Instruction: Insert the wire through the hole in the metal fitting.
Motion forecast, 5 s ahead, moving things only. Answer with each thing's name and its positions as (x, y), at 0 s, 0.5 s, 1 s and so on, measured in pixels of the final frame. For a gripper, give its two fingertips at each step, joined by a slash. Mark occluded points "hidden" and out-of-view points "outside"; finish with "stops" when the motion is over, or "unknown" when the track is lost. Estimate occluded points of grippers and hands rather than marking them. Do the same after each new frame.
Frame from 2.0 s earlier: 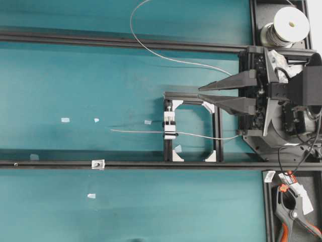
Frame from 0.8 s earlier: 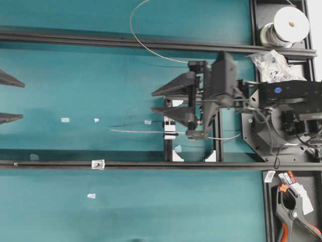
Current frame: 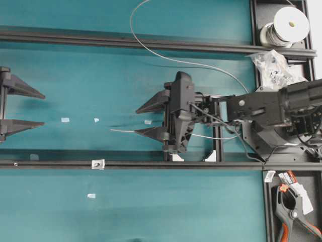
robot's left gripper: (46, 94)/(45, 129) (48, 97)/(48, 131) (53, 98)/(53, 131) (52, 98)/(53, 131) (52, 98)/(53, 131) (52, 97)/(53, 130) (52, 95)/(52, 129) (42, 94)/(42, 128) (40, 104)/(35, 139) (47, 117)/(40, 152) (55, 130)/(47, 164)
robot's right gripper: (138, 135)/(140, 111) (132, 139)/(135, 117) (130, 141)/(133, 119) (129, 139)/(133, 123) (133, 132)/(133, 131) (136, 125)/(136, 124) (139, 119)/(139, 118) (149, 130)/(149, 129) (159, 142)/(159, 141) (155, 152)/(155, 151) (151, 159)/(152, 158)

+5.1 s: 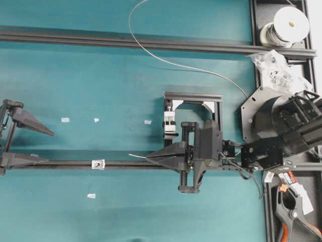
thin white wire: (197, 69) (196, 69) (196, 69) (195, 70) (195, 70) (194, 70) (193, 70) (192, 71) stops
robot's left gripper: (56, 130)/(48, 164) (59, 131)/(51, 166) (60, 134)/(52, 169) (60, 134)/(51, 168) (60, 135)/(52, 169) (60, 135)/(52, 169) (61, 135)/(52, 169) stops
robot's right gripper: (152, 159)/(152, 159) (148, 165)/(149, 165) (147, 168)/(148, 168) (146, 170)/(146, 169) (146, 170)/(146, 170) (142, 173)/(142, 172) (138, 174)/(138, 174) (133, 172)/(133, 171) (130, 170)/(130, 169) (126, 169)/(126, 168) (121, 166)/(121, 165)

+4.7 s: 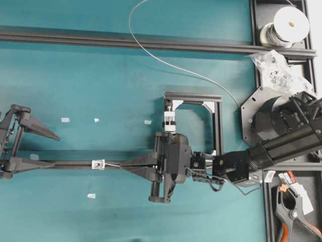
robot's left gripper: (62, 135)/(53, 169) (63, 135)/(55, 170) (67, 137)/(59, 171) (69, 137)/(61, 171) (85, 143)/(77, 176) (89, 144)/(82, 177) (93, 150)/(88, 172) (94, 160)/(94, 160) (93, 162)/(93, 162) (93, 161)/(93, 161) (79, 158)/(79, 158)
robot's right gripper: (125, 167)/(125, 166) (119, 166)/(119, 165) (114, 167)/(114, 166) (109, 167)/(109, 166) (109, 167)/(109, 166) (109, 166)/(109, 165) (109, 166)/(109, 166) (109, 166)/(109, 165) (109, 166)/(109, 165) (108, 172)/(110, 159) (107, 181)/(112, 151)

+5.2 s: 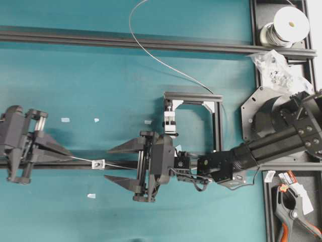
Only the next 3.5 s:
robot's left gripper: (71, 157)/(71, 157) (45, 157)/(45, 157) (37, 162)/(37, 162) (42, 151)/(35, 173) (46, 139)/(37, 171) (48, 119)/(42, 152) (49, 107)/(45, 140) (49, 103)/(46, 135)
robot's right gripper: (107, 181)/(112, 152) (107, 181)/(112, 152) (107, 181)/(112, 152) (108, 181)/(113, 152) (112, 180)/(116, 149) (123, 164)/(128, 134) (134, 150)/(140, 121) (139, 143)/(146, 114)

